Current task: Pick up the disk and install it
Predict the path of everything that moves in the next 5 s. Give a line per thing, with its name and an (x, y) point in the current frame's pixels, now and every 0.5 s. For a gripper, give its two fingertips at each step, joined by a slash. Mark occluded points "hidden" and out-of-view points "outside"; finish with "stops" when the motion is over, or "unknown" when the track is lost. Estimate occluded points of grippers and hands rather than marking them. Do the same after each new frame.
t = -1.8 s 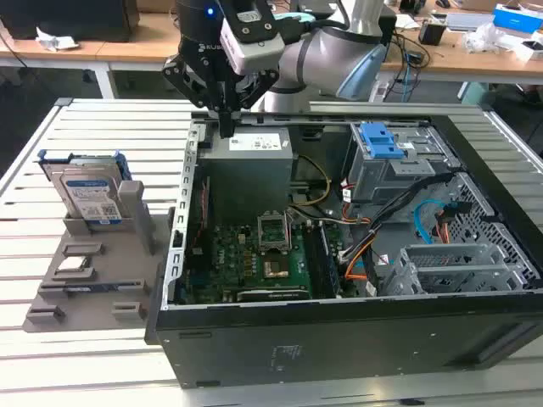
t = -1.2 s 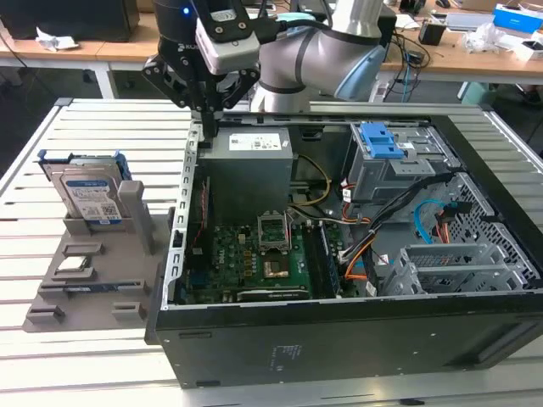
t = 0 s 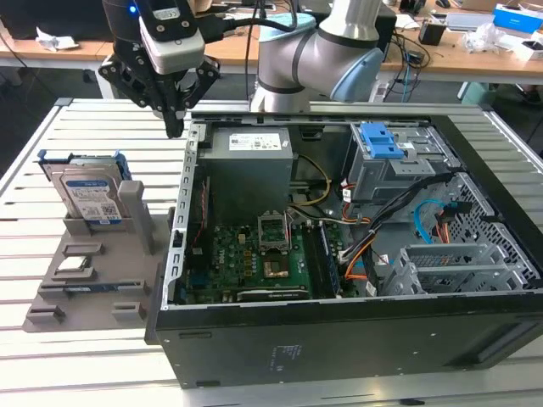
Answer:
gripper: (179, 132)/(178, 132) (170, 132)/(169, 132) (161, 132)/(161, 132) (152, 132)/(151, 132) (142, 132)/(142, 132) (133, 132)/(133, 132) (123, 132)/(122, 132) (115, 132)/(115, 132) (106, 132)/(105, 132) (94, 132)/(93, 132) (85, 132)/(84, 132)

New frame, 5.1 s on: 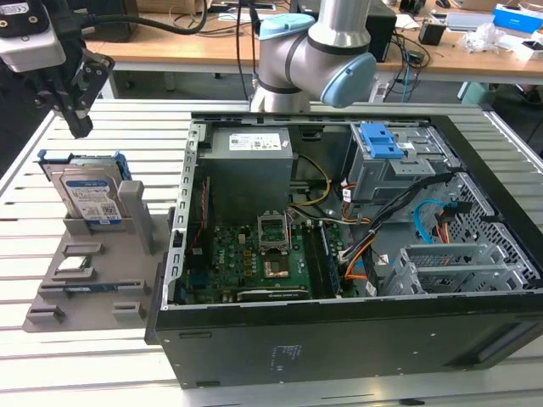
gripper: (83, 132)/(83, 132) (71, 132)/(70, 132) (62, 132)/(62, 132) (50, 132)/(50, 132) (38, 132)/(37, 132) (35, 132)/(35, 132) stops

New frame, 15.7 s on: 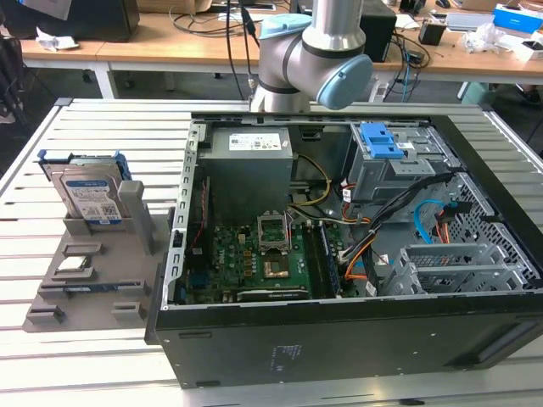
gripper: (23, 135)/(22, 135) (23, 134)/(23, 135) (24, 134)/(24, 134) (24, 134)/(24, 134) (25, 134)/(25, 134) (25, 134)/(25, 134) (24, 134)/(24, 134) (24, 134)/(24, 135) (30, 128)/(18, 141) (32, 124)/(14, 143) (36, 119)/(19, 138)

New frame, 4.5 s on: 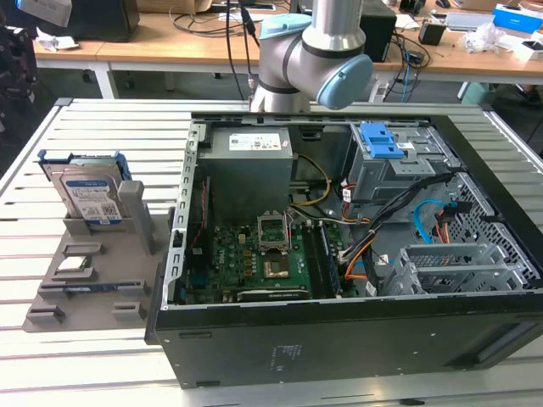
gripper: (32, 124)/(14, 143) (36, 119)/(19, 138) (39, 115)/(22, 133) (41, 113)/(24, 131) (42, 113)/(25, 130) (42, 113)/(26, 131) (45, 118)/(29, 135) (47, 122)/(31, 139) (49, 124)/(33, 142) (52, 131)/(37, 149) (54, 135)/(39, 153)

